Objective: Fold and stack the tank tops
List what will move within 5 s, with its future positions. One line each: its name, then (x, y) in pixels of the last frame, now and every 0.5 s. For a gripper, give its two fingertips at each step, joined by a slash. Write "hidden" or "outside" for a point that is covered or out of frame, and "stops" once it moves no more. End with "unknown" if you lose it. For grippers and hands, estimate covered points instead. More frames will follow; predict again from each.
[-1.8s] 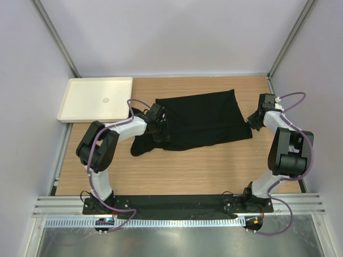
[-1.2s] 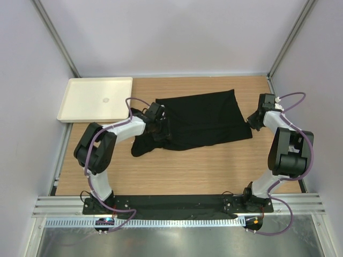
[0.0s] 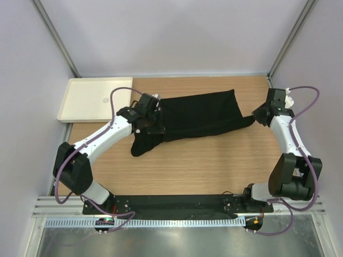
black tank top: (190, 118) (187, 111) (188, 115) (196, 125) (192, 64) (188, 69) (191, 117) (191, 132) (190, 133) (190, 131) (190, 130)
robot's left gripper: (165, 131)/(165, 131) (143, 76)/(144, 76) (98, 96)/(98, 96) (141, 84)/(141, 84) (137, 34)/(137, 34) (147, 95)/(147, 95) (158, 149)/(158, 148) (153, 160)/(153, 160) (153, 154)/(153, 154) (149, 147)/(149, 147) (150, 140)/(150, 140)
robot's right gripper: (255, 116)/(255, 117) (266, 66)/(266, 66) (309, 87)/(310, 87) (276, 71)/(276, 72) (264, 33)/(264, 34) (246, 81)/(246, 81) (246, 134)/(246, 135) (251, 152)/(251, 153) (248, 152)/(248, 152) (245, 142)/(245, 142) (244, 134)/(244, 134)

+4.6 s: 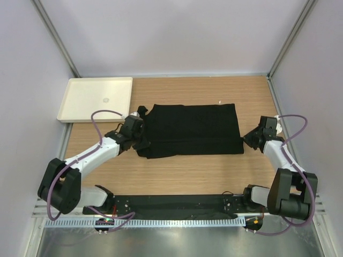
robot's left gripper: (149, 144)/(149, 144) (151, 140)/(151, 140) (153, 137)/(153, 137) (150, 134)/(154, 133) (143, 124)/(153, 120) (136, 119)/(146, 115) (133, 118)/(143, 113) (135, 122)/(145, 118) (144, 125)/(153, 123) (140, 130)/(140, 130) (123, 142)/(123, 141)
robot's right gripper: (245, 139)/(245, 139) (244, 132)/(244, 132) (244, 128)/(245, 129) (243, 124)/(244, 125) (240, 112)/(247, 119) (233, 107)/(240, 113) (236, 113)/(237, 113) (248, 118)/(248, 118) (249, 115)/(253, 119) (239, 115)/(243, 117) (244, 117)/(245, 117)

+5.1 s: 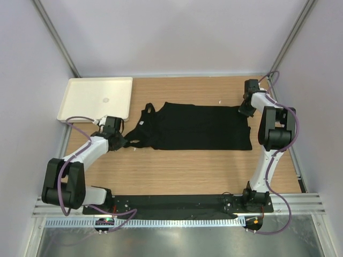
robot's left gripper: (121, 145)/(122, 144) (109, 149)/(117, 141) (124, 140)/(132, 133) (125, 136)/(125, 136) (116, 140)/(117, 140) (103, 152)/(113, 140) (120, 116)/(133, 108) (145, 110)/(155, 107) (146, 117)/(151, 116) (133, 113)/(133, 113) (124, 110)/(130, 107)
robot's right gripper: (245, 117)/(245, 117) (247, 118)/(247, 118) (246, 118)/(246, 118) (246, 118)/(246, 118) (247, 119)/(247, 119) (249, 119)/(249, 119) (248, 119)/(248, 120) (248, 119)/(248, 119) (247, 119)/(248, 119) (248, 120)/(248, 120) (251, 121)/(252, 121)

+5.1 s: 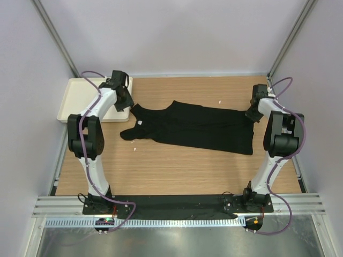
black tank top: (195, 127) (195, 127) (195, 127) (195, 127) (195, 127) (195, 127) (194, 124) (191, 124) (188, 128) stops
robot's left gripper: (125, 110)/(132, 107) (155, 92)/(166, 89) (162, 102)/(173, 99) (168, 97)/(179, 94) (171, 100)/(178, 98) (176, 102)/(177, 102) (170, 96)/(170, 96) (167, 97)/(167, 97) (163, 112)/(163, 112) (161, 124)/(161, 124) (153, 131)/(162, 129)
robot's right gripper: (251, 120)/(251, 121) (252, 111)/(257, 115) (251, 107)/(256, 110) (252, 111)/(252, 111) (252, 111)/(252, 111) (252, 111)/(252, 111) (254, 108)/(254, 108) (255, 112)/(255, 112) (254, 124)/(254, 124) (250, 135)/(251, 136) (249, 133)/(255, 139)

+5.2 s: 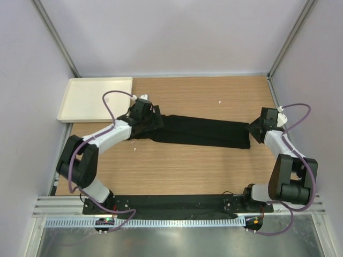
black tank top: (186, 129) (186, 129) (186, 130) (187, 130) (185, 130) (181, 132) (181, 135) (181, 135) (181, 135) (179, 130) (178, 128)
robot's left gripper: (149, 127)/(163, 124) (136, 137)/(151, 129) (142, 144)/(157, 135) (153, 128)/(167, 120) (165, 104)/(177, 98) (173, 101)/(186, 96) (159, 105)/(174, 100) (158, 121)/(170, 117) (168, 112)/(174, 110) (166, 104)/(172, 100) (157, 128)/(169, 124)
robot's right gripper: (249, 129)/(255, 136) (245, 130)/(249, 135) (246, 132)/(246, 132) (241, 140)/(241, 140) (222, 153)/(222, 153) (179, 173)/(189, 175) (202, 135)/(211, 139) (196, 114)/(203, 118) (190, 105)/(194, 108) (190, 97)/(195, 100) (194, 124)/(202, 127)

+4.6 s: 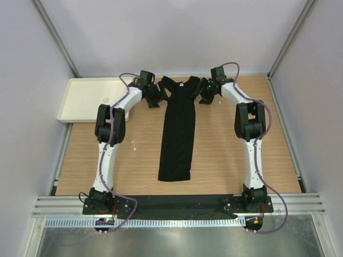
black tank top: (178, 128) (178, 128) (178, 128) (179, 129) (180, 131) (180, 131) (181, 126) (181, 118) (182, 115) (182, 111) (182, 111)
robot's left gripper: (161, 107)/(171, 101) (155, 142)/(168, 140) (145, 174)/(157, 171) (148, 179)/(159, 177) (157, 182)/(165, 180) (165, 181)/(165, 181) (170, 169)/(170, 169) (169, 142)/(170, 142) (172, 131)/(173, 131) (173, 118)/(173, 118) (173, 114)/(173, 114)
robot's right gripper: (191, 98)/(198, 103) (190, 142)/(197, 143) (185, 176)/(193, 177) (189, 181)/(190, 181) (191, 181)/(192, 182) (192, 181)/(193, 182) (190, 163)/(191, 163) (196, 136)/(197, 136) (194, 123)/(194, 123) (194, 113)/(195, 113) (194, 110)/(194, 110)

